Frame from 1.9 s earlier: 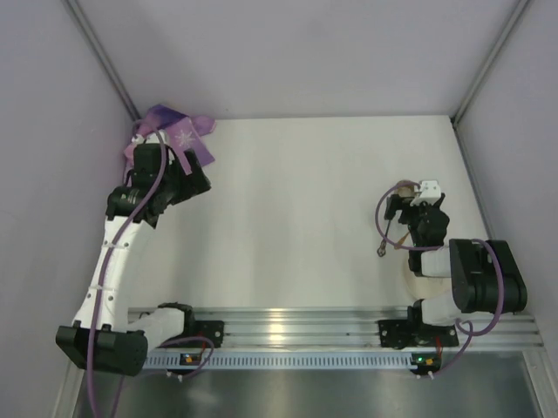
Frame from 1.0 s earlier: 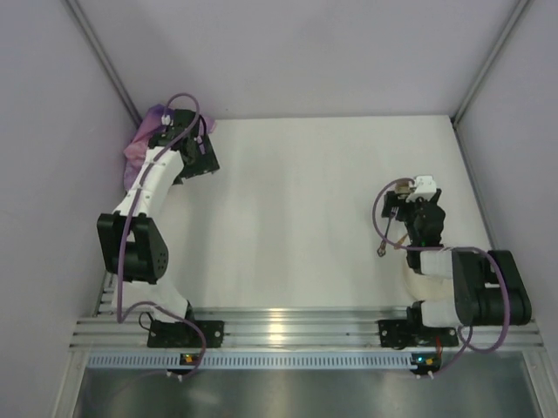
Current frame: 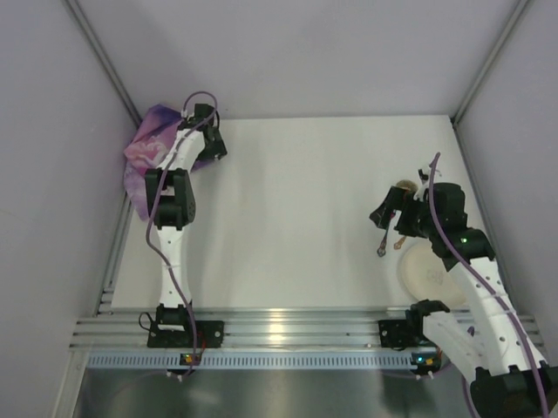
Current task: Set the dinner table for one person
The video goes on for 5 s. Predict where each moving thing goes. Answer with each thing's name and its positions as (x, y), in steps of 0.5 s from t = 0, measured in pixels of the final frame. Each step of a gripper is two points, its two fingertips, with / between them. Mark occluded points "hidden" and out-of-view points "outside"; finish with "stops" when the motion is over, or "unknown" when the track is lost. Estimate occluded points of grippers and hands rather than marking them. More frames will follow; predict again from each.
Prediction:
purple Elsa placemat: (162, 155) (166, 151) (170, 147) (247, 186) (282, 205) (282, 205) (280, 204) (286, 202) (289, 217) (289, 228) (289, 229)
robot's left gripper: (194, 167)/(217, 159) (186, 165)/(203, 157) (204, 163)/(204, 163) (290, 194)/(310, 196) (248, 194)/(278, 189) (224, 247)/(252, 239) (235, 244)/(251, 240) (233, 231)/(233, 231) (209, 225)/(209, 225) (187, 241)/(212, 233) (207, 206)/(229, 201)
robot's right gripper: (372, 215)/(400, 221) (373, 220)/(401, 227) (374, 220)/(403, 226) (372, 211)/(401, 216) (356, 195)/(383, 202) (335, 194)/(358, 204) (325, 192)/(334, 197) (341, 200)/(341, 200) (367, 213)/(368, 213) (368, 227)/(374, 229) (354, 199)/(370, 205)

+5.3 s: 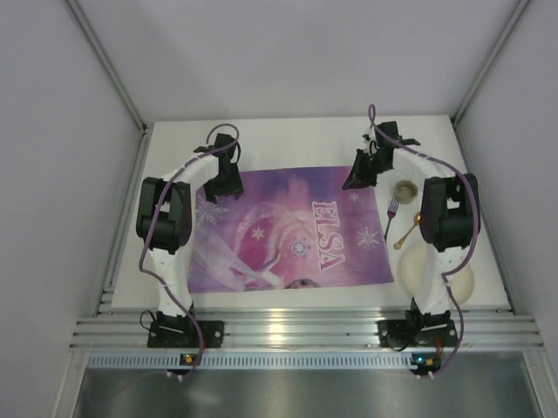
purple Elsa placemat: (289, 229) (281, 216) (275, 212) (268, 212) stops
purple metal fork: (387, 227) (387, 227) (387, 227) (387, 227) (387, 227) (387, 227) (386, 227) (381, 223) (349, 201) (343, 199) (330, 201)
robot's left gripper: (216, 203)/(235, 198) (214, 187)/(232, 182) (208, 184)/(226, 178) (191, 188)/(213, 181) (193, 177)/(214, 159) (199, 195)/(225, 182) (193, 205)/(220, 196) (215, 194)/(244, 190) (286, 205)/(312, 206) (329, 229)/(341, 230) (333, 230)/(333, 230)
robot's right gripper: (343, 188)/(343, 188) (334, 177)/(334, 177) (330, 162)/(331, 162) (345, 135)/(370, 142) (379, 206)/(405, 221) (382, 223)/(394, 227) (388, 228)/(393, 230) (383, 222)/(383, 222) (348, 203)/(348, 203) (341, 200)/(342, 200) (333, 196)/(349, 204)

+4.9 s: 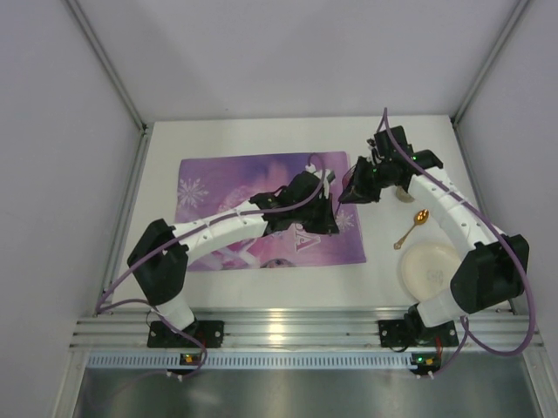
purple metal fork: (342, 199) (256, 208) (217, 207) (209, 211) (202, 216) (197, 218) stops
robot's left gripper: (337, 230)/(337, 230) (262, 229)/(262, 229) (225, 228)/(225, 228) (219, 228)/(219, 228) (207, 236)/(209, 233) (198, 244)/(202, 239) (181, 244)/(192, 235) (189, 225)/(203, 219) (233, 235)/(247, 232) stops
robot's right gripper: (339, 199)/(343, 201) (333, 189)/(357, 199) (336, 198)/(360, 207) (340, 205)/(364, 214) (340, 205)/(364, 213) (340, 205)/(364, 214) (339, 206)/(363, 214) (362, 200)/(387, 210) (401, 212)/(420, 223) (409, 219)/(420, 225) (412, 225)/(416, 227)

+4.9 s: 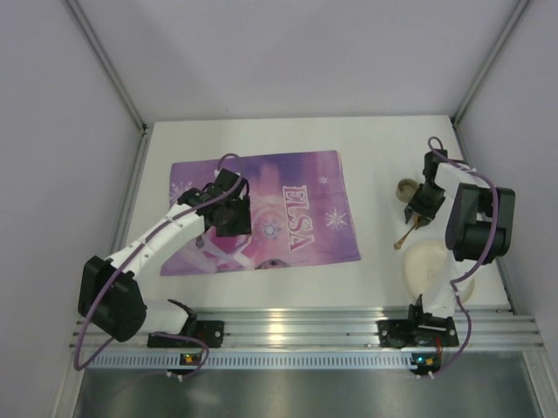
purple Elsa placemat: (259, 213) (259, 213) (259, 213) (265, 216) (275, 220) stops
purple metal fork: (196, 219) (196, 219) hidden (201, 219) (210, 219) hidden (214, 221) stops
gold spoon: (412, 229) (412, 230) (409, 236) (404, 241) (393, 236) (367, 225) (338, 225) (336, 226) stops
robot's left gripper: (235, 235)/(250, 233) (239, 230)/(254, 229) (289, 211)/(302, 212) (310, 204)/(322, 205) (330, 217)/(343, 219) (311, 163)/(326, 162) (222, 204)/(238, 201) (214, 212)/(230, 208) (250, 200)/(264, 197) (261, 198)/(273, 195) (250, 200)/(262, 196)
robot's right gripper: (409, 224)/(417, 228) (415, 227)/(416, 228) (414, 230)/(414, 230) (407, 237)/(408, 237) (404, 234)/(405, 234) (365, 216)/(365, 216) (338, 221)/(339, 221) (331, 218)/(344, 220) (392, 166)/(412, 175) (415, 189)/(431, 199) (411, 190)/(425, 198)

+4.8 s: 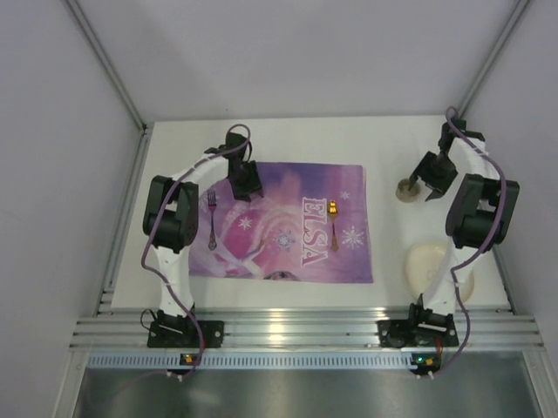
small beige cup: (407, 190) (408, 188) (383, 168) (330, 175) (330, 179) hidden (330, 179) (330, 179) hidden (330, 179) (330, 179)
cream plate: (436, 273) (436, 273) (436, 273) (436, 273) (436, 273) (436, 273) (436, 273) (437, 271) (436, 255) (407, 212) (395, 214)
robot's left gripper: (251, 200)/(262, 196) (249, 200)/(261, 196) (246, 166)/(258, 160) (237, 181)/(249, 176) (233, 186)/(245, 179) (333, 195)/(347, 195) (367, 245)/(380, 248) (348, 235)/(362, 238) (341, 228)/(356, 232) (369, 229)/(384, 235) (362, 223)/(380, 230)
robot's right gripper: (412, 191)/(426, 200) (416, 197)/(417, 197) (389, 170)/(390, 171) (339, 181)/(340, 181) (334, 181)/(350, 184) (423, 178)/(448, 192) (415, 241)/(440, 258) (411, 244)/(426, 254) (409, 234)/(410, 234) (383, 192)/(383, 192) (375, 196)/(375, 197)

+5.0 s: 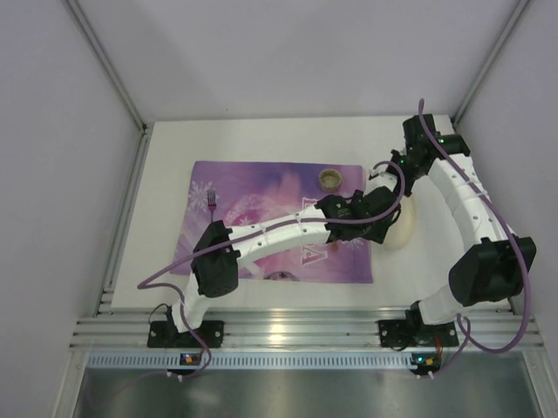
cream plate: (395, 214) (392, 218) (388, 218) (380, 207) (298, 201) (272, 207) (269, 212) stops
robot's left gripper: (362, 223)/(380, 231) (359, 218)/(359, 218) (353, 214)/(353, 214) (341, 203)/(341, 203) (248, 210)/(248, 210) (244, 217)/(244, 217) (231, 235)/(246, 232) (218, 190)/(239, 186) (191, 216)/(216, 216) (181, 220)/(204, 217) (186, 205)/(207, 203)
robot's right gripper: (375, 196)/(376, 197) (372, 194)/(373, 195) (366, 189)/(375, 197) (366, 165)/(394, 183) (367, 162)/(395, 179) (365, 172)/(394, 188) (365, 184)/(394, 199) (367, 185)/(397, 198) (377, 173)/(408, 184) (382, 188)/(412, 195) (383, 180)/(413, 184)

